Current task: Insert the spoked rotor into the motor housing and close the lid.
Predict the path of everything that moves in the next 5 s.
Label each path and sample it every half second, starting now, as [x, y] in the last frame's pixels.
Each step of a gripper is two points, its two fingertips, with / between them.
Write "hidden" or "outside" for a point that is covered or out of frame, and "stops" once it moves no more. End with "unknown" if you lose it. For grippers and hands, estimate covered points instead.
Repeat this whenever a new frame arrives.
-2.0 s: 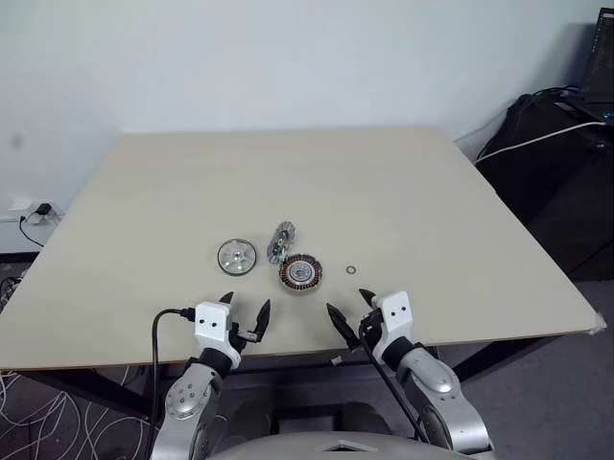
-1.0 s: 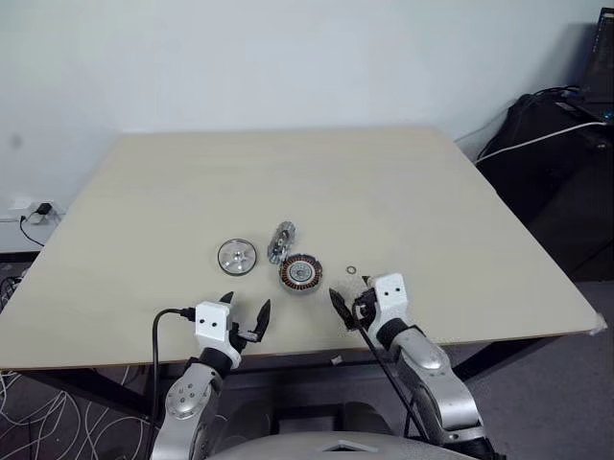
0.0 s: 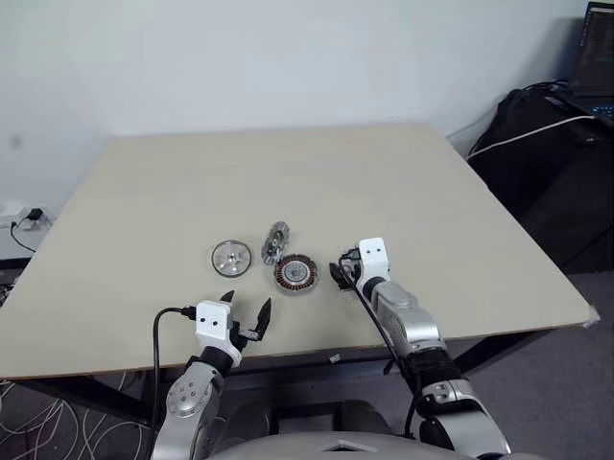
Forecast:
small metal ring: [346, 271] [345, 271] [343, 270] [319, 267] [294, 272] stops
right gripper: [330, 264]/[358, 258] [331, 266]/[353, 264] [337, 270]/[347, 268] [317, 267]/[323, 265] [291, 272]/[297, 270] stops

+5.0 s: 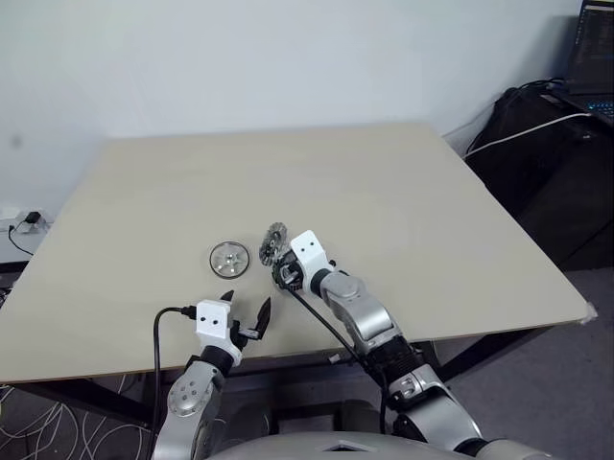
left gripper: [234, 289]/[271, 297] [233, 289]/[270, 297] [232, 291]/[269, 298] [232, 291]/[269, 298] [232, 291]/[269, 298] [233, 291]/[269, 298] [234, 291]/[271, 297] [234, 291]/[271, 298] [234, 292]/[271, 299] [222, 287]/[257, 286] [204, 279]/[235, 270]
right gripper: [289, 272]/[296, 270] [289, 273]/[296, 271] [289, 273]/[296, 271] [288, 273]/[295, 271] [288, 273]/[295, 271] [288, 273]/[295, 270] [288, 272]/[295, 270] [286, 273]/[293, 270] [289, 271]/[295, 268] [290, 270]/[296, 267] [322, 275]/[327, 273]

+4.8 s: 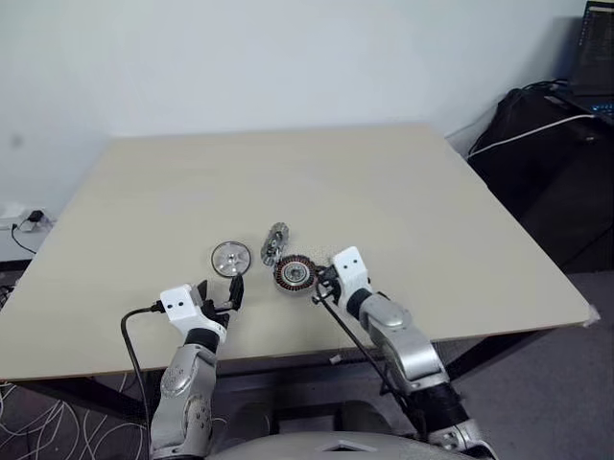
spoked rotor: [231, 259] [231, 259] [231, 259] [231, 259] [231, 259] [231, 263] [244, 271] [275, 264] [292, 253] [289, 261] [287, 266]
left gripper: [206, 280]/[239, 273] [200, 277]/[229, 264] [204, 271]/[229, 256] [211, 271]/[234, 255] [220, 270]/[233, 261] [224, 271]/[231, 267] [234, 277]/[241, 274] [261, 269]/[268, 265] [276, 256]/[283, 253] [274, 265]/[280, 262] [273, 271]/[280, 267]
right gripper: [315, 269]/[319, 266] [334, 285]/[339, 283] stops

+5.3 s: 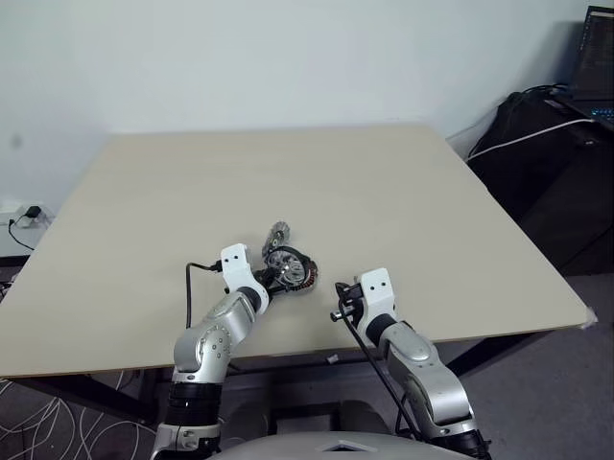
left gripper: [274, 271]/[281, 267] [280, 272]/[286, 261] [266, 267]/[277, 262] [250, 264]/[262, 263] [238, 267]/[241, 264] [241, 268]/[244, 265] [245, 269]/[248, 267] [248, 271]/[252, 268] [247, 271]/[251, 269] [244, 272]/[248, 270] [241, 272]/[245, 270]
right gripper: [335, 284]/[339, 282] [335, 284]/[339, 282] [332, 282]/[337, 280] [325, 278]/[330, 275] [303, 266]/[309, 262] [290, 267]/[297, 263] [292, 273]/[297, 264] [294, 278]/[297, 265] [299, 280]/[299, 265] [302, 282]/[296, 265] [299, 282]/[293, 265]

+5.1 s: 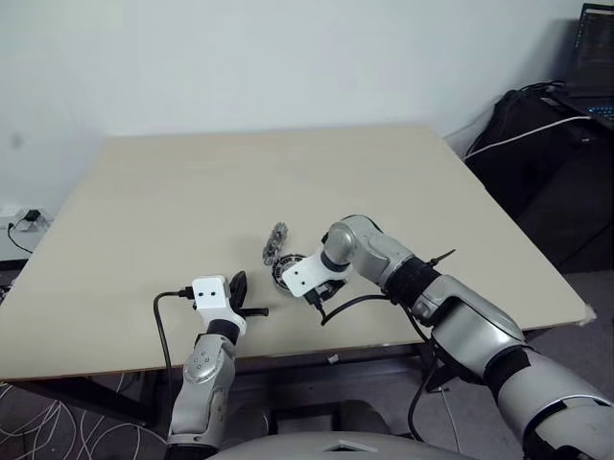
spoked rotor: [293, 272] [293, 271] [293, 270] [303, 267] [313, 269] [317, 278] [315, 284] stops
motor housing with copper coils: [293, 274] [293, 274] [292, 273] [300, 269] [311, 271] [315, 281] [314, 287] stops
round metal motor lid: [275, 243] [277, 243] [283, 241] [319, 231] [343, 239] [346, 251] [338, 254] [327, 250] stops
right gripper: [298, 282]/[293, 265] [295, 277]/[292, 267] [293, 274]/[292, 267] [300, 271]/[302, 264] [306, 273]/[310, 267] [307, 283]/[310, 276] [300, 296]/[308, 277] [298, 307]/[310, 270] [320, 302]/[314, 274] [325, 299]/[314, 277] [322, 294]/[315, 280]

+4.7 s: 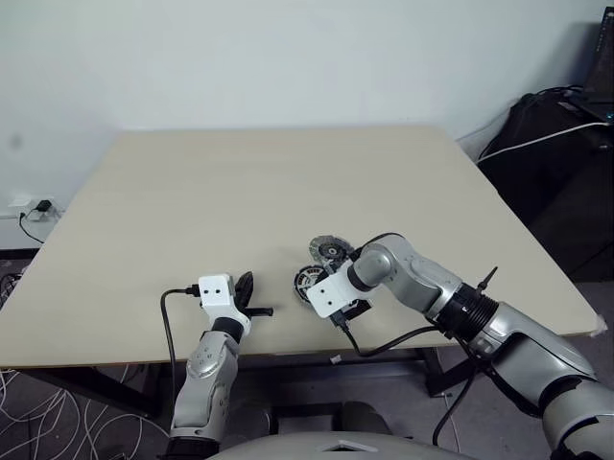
spoked rotor: [316, 285] [316, 285] [316, 285] [313, 285] [317, 287] [316, 289] [312, 289] [301, 294] stops
motor housing with copper coils: [316, 287] [316, 287] [316, 287] [313, 287] [315, 290] [313, 292] [309, 292] [301, 296] stops
round metal motor lid: [332, 252] [332, 252] [331, 252] [323, 252] [344, 255] [351, 266] [350, 277] [336, 280] stops
right gripper: [325, 299]/[315, 277] [319, 290]/[316, 282] [318, 290]/[315, 283] [314, 289]/[312, 283] [315, 291]/[315, 283] [309, 294]/[311, 287] [301, 296]/[303, 289] [290, 301]/[292, 295] [255, 289]/[269, 275] [269, 246]/[293, 222] [347, 243]/[369, 228]

